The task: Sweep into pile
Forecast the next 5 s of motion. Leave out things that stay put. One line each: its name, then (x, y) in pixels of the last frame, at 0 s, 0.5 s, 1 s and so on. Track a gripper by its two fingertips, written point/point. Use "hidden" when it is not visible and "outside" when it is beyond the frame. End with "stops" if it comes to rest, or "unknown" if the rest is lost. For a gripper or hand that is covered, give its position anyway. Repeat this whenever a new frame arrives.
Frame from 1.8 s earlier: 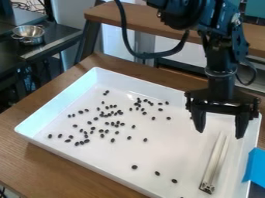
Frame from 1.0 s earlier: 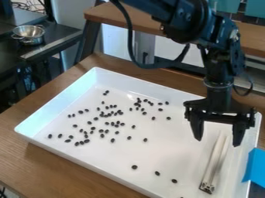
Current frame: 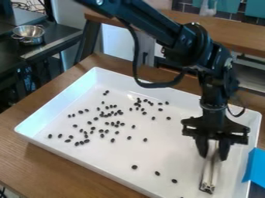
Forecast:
silver aluminum bar: (212, 162) (192, 150) (176, 142) (151, 134) (115, 123) (81, 111) (87, 108) (125, 109) (185, 112) (197, 127) (182, 122)
black beans: (112, 123) (112, 123) (112, 123) (111, 122) (105, 120) (91, 115) stops
black robot gripper: (204, 157)/(223, 160) (185, 145)/(202, 148) (170, 138)/(186, 141) (146, 130)/(160, 132) (111, 117)/(124, 120) (80, 105)/(92, 109) (84, 102)/(97, 104) (121, 102)/(135, 104) (180, 105)/(197, 107) (191, 122)/(207, 125) (177, 117)/(192, 119)

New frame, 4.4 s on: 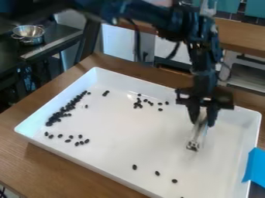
silver aluminum bar: (200, 128) (185, 123) (171, 118) (156, 113) (157, 113) (161, 114) (165, 116) (162, 114) (155, 111) (147, 107) (129, 101)
black beans: (89, 116) (89, 116) (89, 115) (89, 115) (89, 115) (89, 115) (89, 115) (90, 114) (91, 111) (93, 109) (92, 106)
white plastic tray: (150, 136) (150, 136) (150, 136) (150, 136) (150, 136) (150, 136) (150, 136) (151, 135) (153, 133) (154, 132) (156, 130)
black robot gripper: (194, 124)/(210, 126) (180, 118)/(195, 120) (166, 112)/(181, 115) (151, 107)/(166, 109) (152, 107)/(166, 109) (156, 108)/(171, 110) (161, 109)/(175, 111) (158, 107)/(172, 109) (151, 104)/(164, 107) (143, 101)/(156, 104) (125, 95)/(138, 97)

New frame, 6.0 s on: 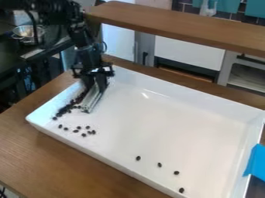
silver aluminum bar: (94, 96) (125, 103) (168, 118) (196, 142) (198, 153) (196, 163) (195, 172) (165, 161) (138, 148) (110, 134) (85, 124)
black beans: (84, 106) (85, 106) (85, 106) (85, 106) (85, 106) (85, 106) (84, 106) (84, 106) (83, 105) (81, 104) (79, 103)
black robot gripper: (89, 90)/(102, 92) (119, 98)/(134, 98) (161, 114)/(177, 112) (188, 135)/(207, 136) (191, 147)/(209, 149) (189, 157)/(207, 160) (188, 167)/(206, 172) (160, 154)/(176, 159) (134, 141)/(149, 146) (108, 128)/(120, 134) (84, 118)/(96, 123)

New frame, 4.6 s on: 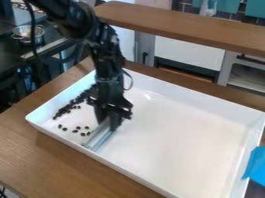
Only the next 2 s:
silver aluminum bar: (103, 132) (81, 122) (66, 116) (98, 104) (154, 116)
black beans: (81, 104) (78, 102) (77, 102) (75, 104) (74, 105)
black robot gripper: (101, 126)/(113, 131) (79, 116)/(91, 121) (65, 111)/(77, 116) (95, 98)/(109, 102) (150, 105)/(166, 109)

